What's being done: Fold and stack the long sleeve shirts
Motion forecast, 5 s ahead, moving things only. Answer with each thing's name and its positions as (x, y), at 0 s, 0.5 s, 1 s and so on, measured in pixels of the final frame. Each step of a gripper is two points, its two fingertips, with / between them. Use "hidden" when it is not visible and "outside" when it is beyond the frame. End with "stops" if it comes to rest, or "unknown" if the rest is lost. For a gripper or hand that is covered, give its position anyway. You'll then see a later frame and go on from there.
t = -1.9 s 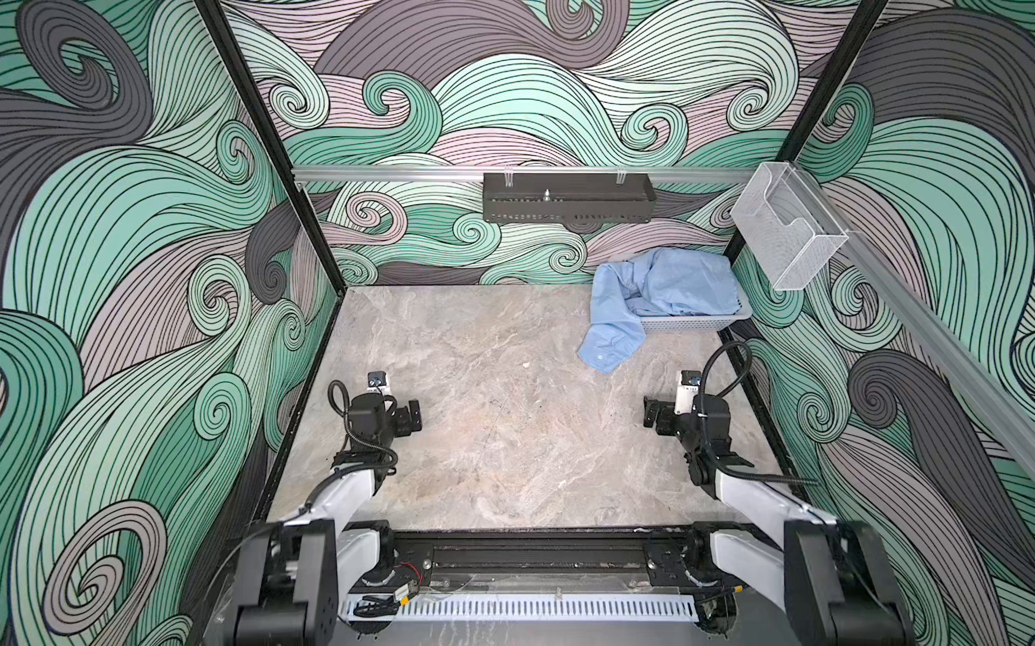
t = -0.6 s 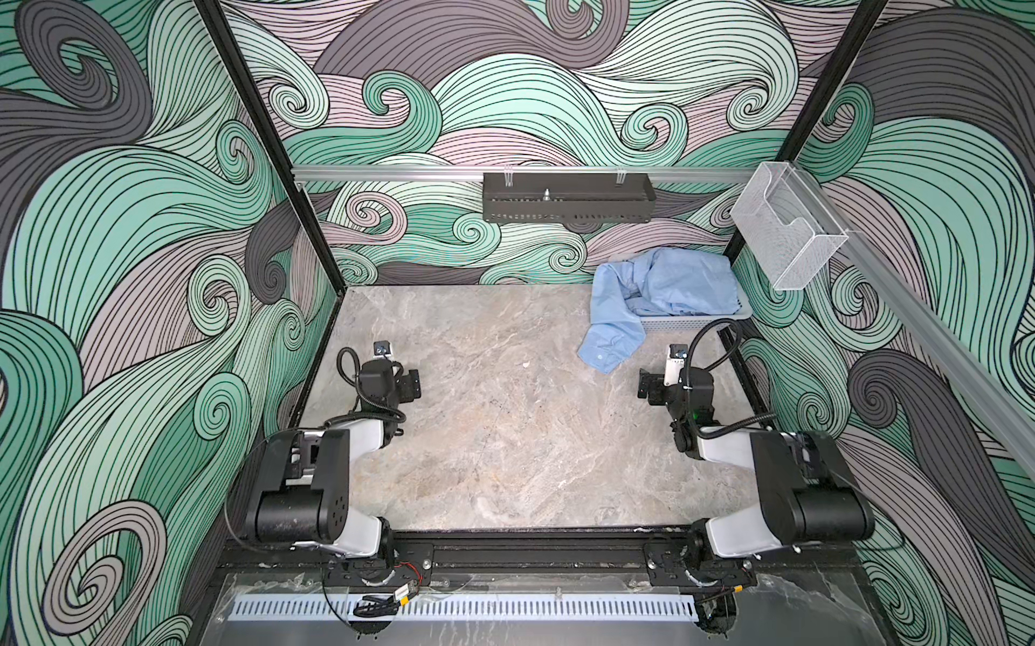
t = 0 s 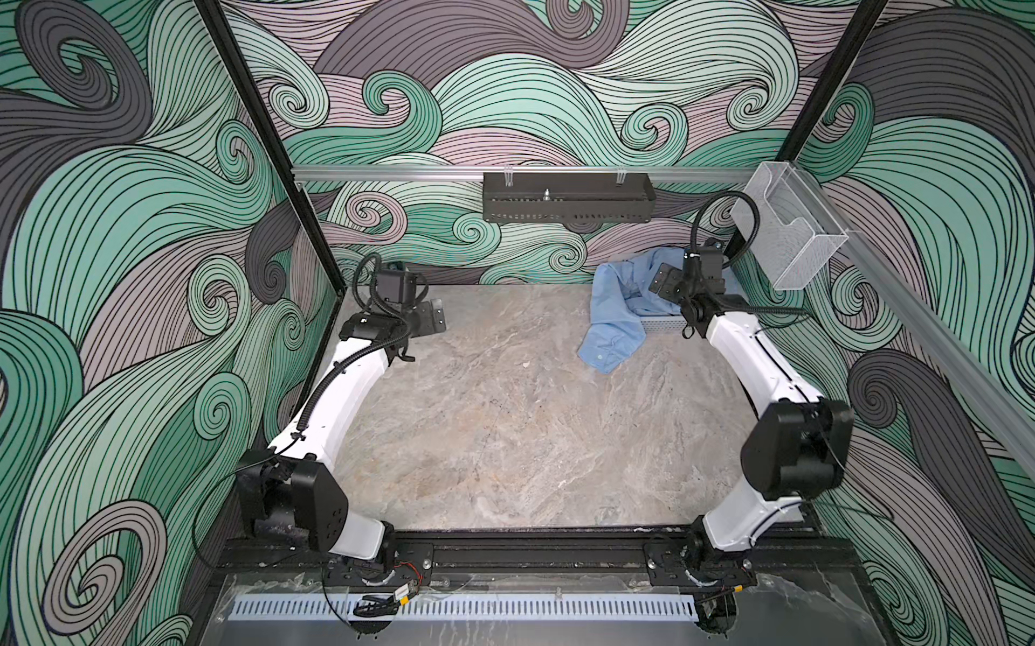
light blue long sleeve shirt: (655, 297) (655, 297) (656, 288) (658, 278) (556, 292) (460, 315) (485, 356) (511, 397) (514, 392) (513, 396) (522, 400)
robot's left gripper: (394, 319)/(435, 312) (415, 337)/(454, 331) (425, 339)/(453, 335) (404, 332)/(430, 329) (384, 346)/(416, 342) (360, 348)/(398, 340) (395, 384)/(428, 379) (429, 437)/(461, 426) (443, 454)/(474, 439) (452, 421)/(453, 421) (438, 379)/(449, 375)
robot's right gripper: (664, 275)/(702, 292) (651, 277)/(682, 292) (661, 280)/(662, 280) (682, 187)/(684, 187) (518, 225)/(519, 224) (482, 252)/(483, 251) (567, 363)/(590, 356) (530, 409)/(562, 389) (508, 450)/(527, 440) (560, 410)/(560, 409) (593, 395)/(594, 395)

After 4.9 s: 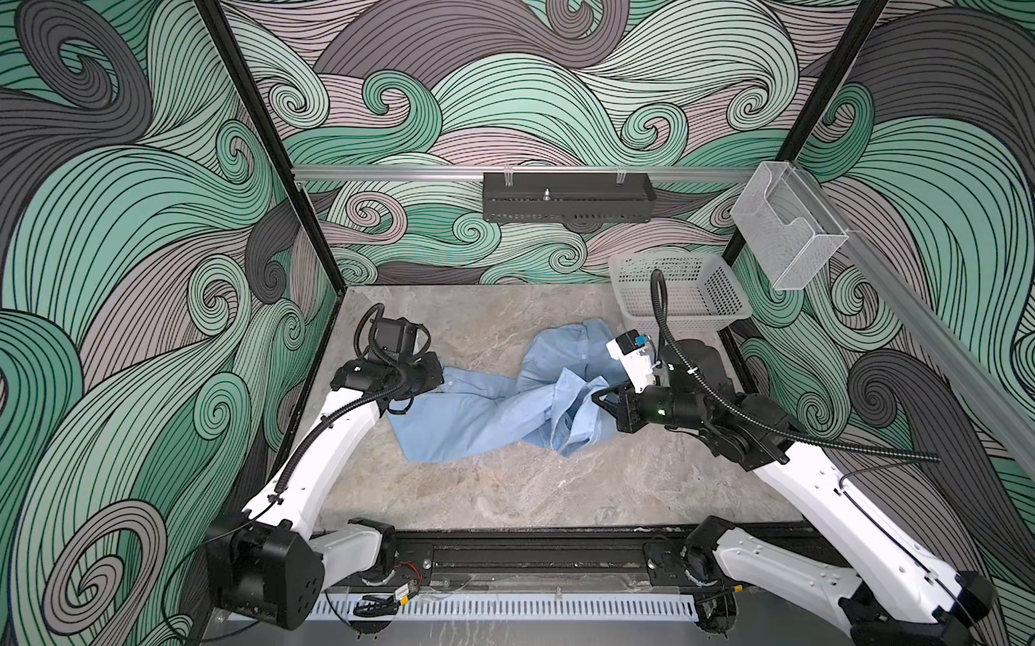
light blue long sleeve shirt: (519, 401) (534, 399) (534, 401) (500, 395) (466, 389) (432, 383) (454, 396) (470, 391) (472, 378) (480, 382) (499, 393)
robot's left gripper: (436, 375)/(438, 374) (462, 428)/(490, 425) (472, 457)/(499, 449) (464, 445)/(498, 447) (432, 355)/(433, 355) (351, 253)/(351, 253) (462, 311)/(463, 311) (479, 288)/(480, 288) (481, 296)/(482, 296) (474, 286)/(475, 286) (468, 258)/(468, 258)
robot's right gripper: (593, 397)/(593, 397) (586, 367)/(586, 366) (578, 345)/(578, 345) (580, 340)/(581, 340) (572, 363)/(572, 363) (497, 380)/(498, 380) (576, 394)/(579, 396) (583, 425)/(604, 432) (539, 418)/(559, 432) (540, 414)/(541, 414) (591, 462)/(591, 463)

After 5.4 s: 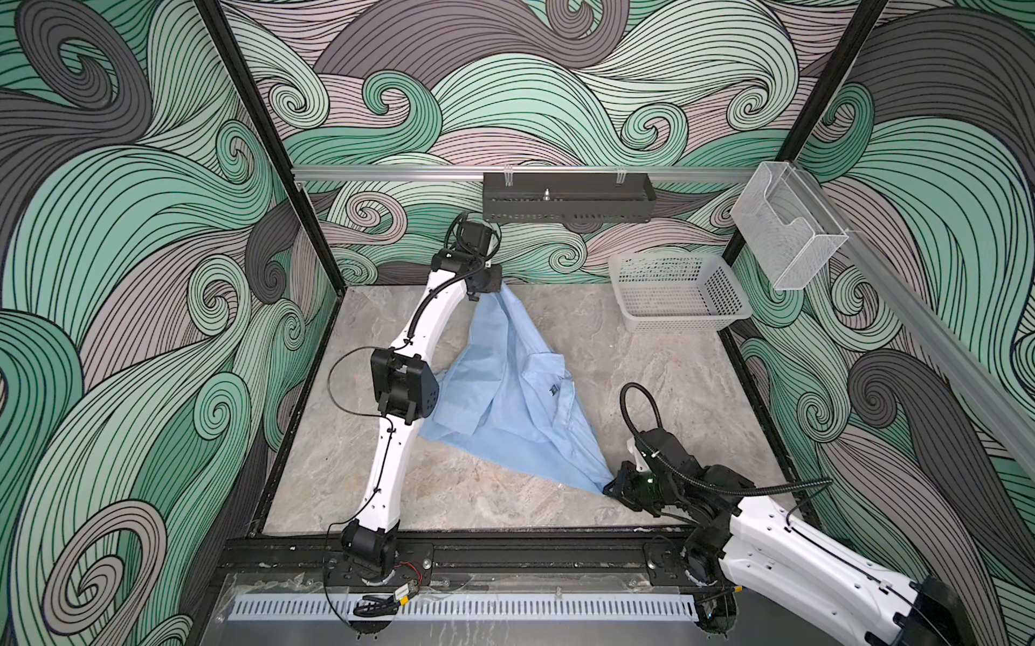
light blue long sleeve shirt: (514, 402) (516, 408) (516, 409) (516, 409) (517, 406) (525, 408) (535, 411) (545, 413) (544, 413) (542, 407) (540, 403)
robot's left gripper: (490, 281)/(491, 281) (479, 269)/(501, 270) (429, 359)/(452, 353) (414, 370)/(437, 364) (415, 373)/(438, 366) (431, 388)/(452, 382) (443, 423)/(469, 417) (450, 431)/(475, 425) (462, 415)/(464, 414) (479, 294)/(480, 294) (480, 270)/(498, 266)
robot's right gripper: (604, 492)/(605, 492) (600, 443)/(625, 450) (547, 398)/(565, 393) (537, 395)/(556, 388) (557, 381)/(557, 380) (615, 390)/(616, 390) (619, 393)/(645, 392) (607, 391)/(633, 389) (607, 393)/(634, 392) (604, 406)/(630, 404) (602, 412)/(628, 411)

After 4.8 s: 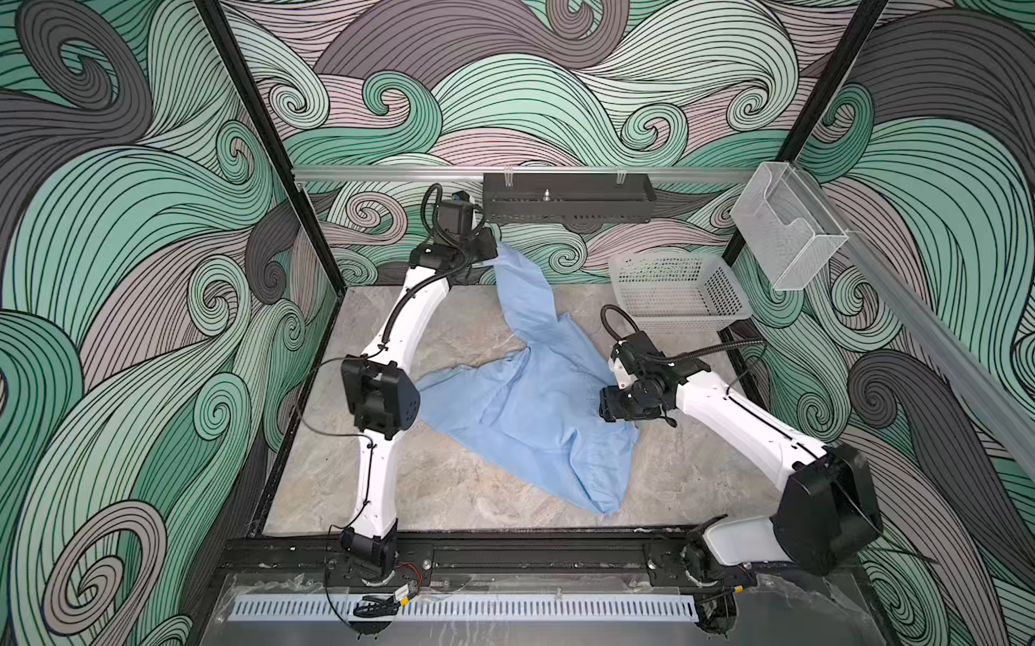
light blue long sleeve shirt: (540, 401) (540, 405) (540, 405) (540, 405) (540, 405) (540, 405) (542, 405) (521, 405) (509, 399) (496, 392) (496, 392)
robot's left gripper: (486, 241)/(493, 239) (447, 333)/(470, 329) (432, 438)/(459, 432) (437, 425)/(453, 419) (432, 422)/(453, 414) (433, 433)/(452, 425) (438, 392)/(438, 392) (422, 332)/(422, 332) (404, 291)/(404, 291) (406, 256)/(406, 256) (415, 269)/(415, 269)
robot's right gripper: (601, 413)/(627, 412) (600, 413)/(626, 414) (575, 420)/(601, 418) (573, 422)/(599, 419) (572, 424)/(598, 421) (572, 426)/(599, 422) (552, 441)/(575, 433) (507, 460)/(527, 447) (551, 450)/(561, 446) (608, 440)/(609, 440) (576, 407)/(602, 402)

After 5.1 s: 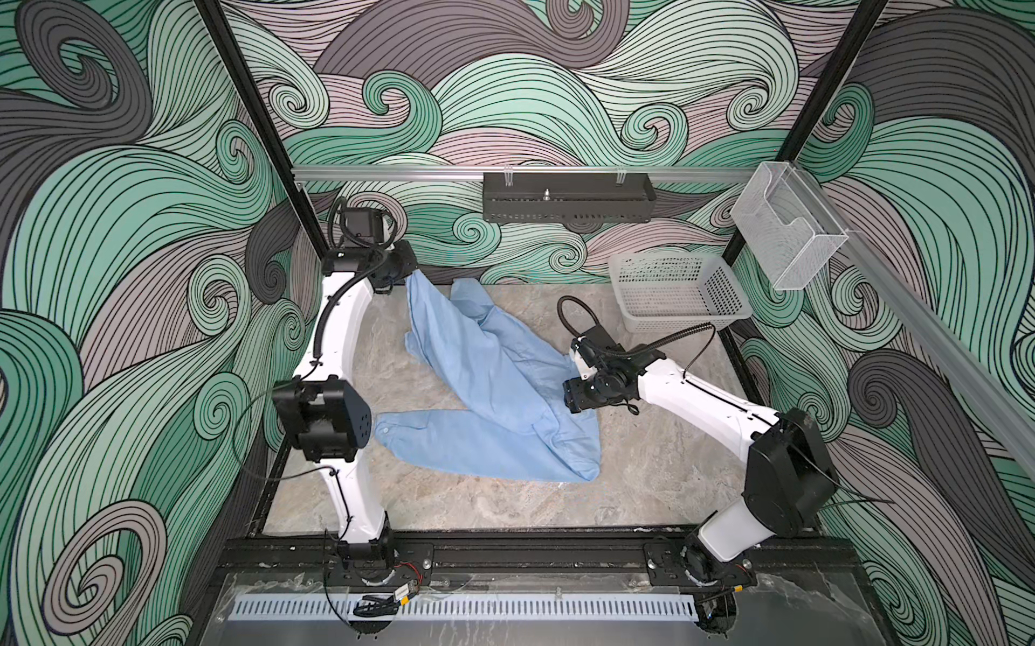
light blue long sleeve shirt: (496, 392) (483, 386) (477, 389) (480, 389) (484, 388) (480, 375) (492, 405) (501, 407) stops
robot's left gripper: (412, 263)/(412, 263) (416, 241)/(416, 241) (411, 258)/(411, 258) (404, 265)/(404, 265) (379, 276)/(379, 276) (316, 252)/(316, 252) (404, 302)/(404, 302) (387, 280)/(404, 273) (378, 398)/(399, 380) (395, 466)/(411, 442) (391, 472)/(401, 457)
robot's right gripper: (566, 403)/(592, 397) (478, 419)/(502, 391) (461, 411)/(485, 387) (547, 371)/(580, 364) (560, 372)/(561, 372) (618, 369)/(619, 369) (631, 385)/(632, 385) (631, 388)/(654, 394) (610, 409)/(636, 413) (573, 463)/(603, 469) (547, 483)/(581, 490)

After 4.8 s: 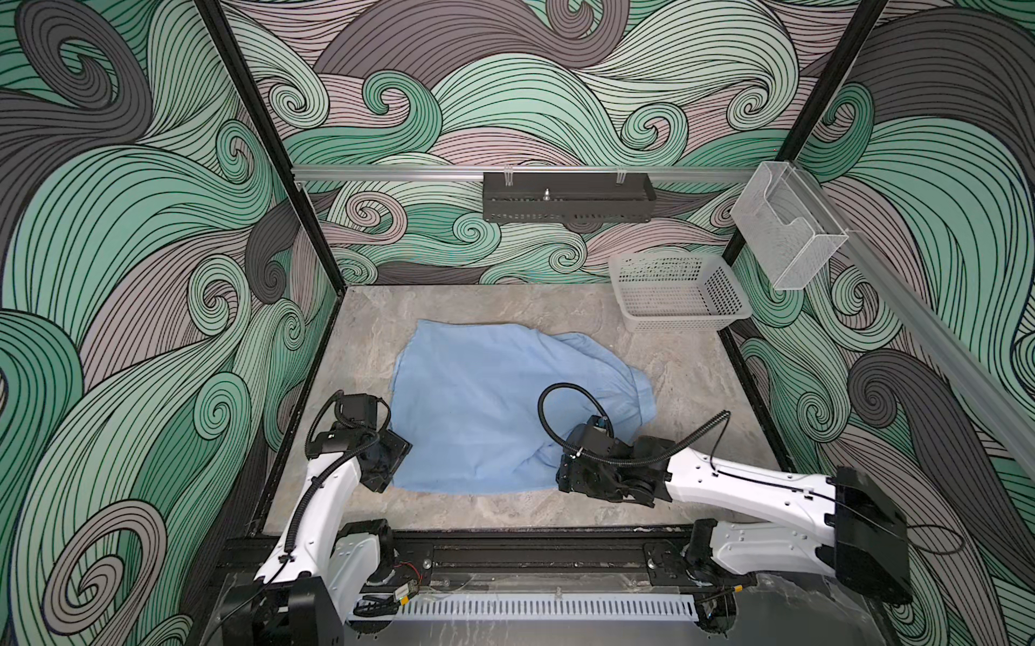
light blue long sleeve shirt: (501, 407) (501, 407) (505, 401) (513, 401) (516, 400) (511, 404) (511, 404) (511, 404) (510, 407) (506, 415) (501, 429)
robot's left gripper: (391, 476)/(407, 451) (397, 461)/(397, 461) (381, 381)/(381, 380) (372, 383)/(372, 382) (382, 343)/(382, 343) (398, 406)/(398, 406) (396, 405)/(397, 405) (394, 405)/(395, 405) (388, 408)/(388, 407) (372, 422)/(373, 422) (356, 450)/(377, 428)
robot's right gripper: (558, 478)/(592, 485) (544, 474)/(564, 479) (597, 434)/(598, 434) (626, 451)/(627, 451) (618, 390)/(619, 390) (614, 439)/(647, 436) (522, 502)/(553, 473) (502, 513)/(526, 487) (534, 468)/(535, 467) (587, 474)/(587, 474) (566, 540)/(575, 523)

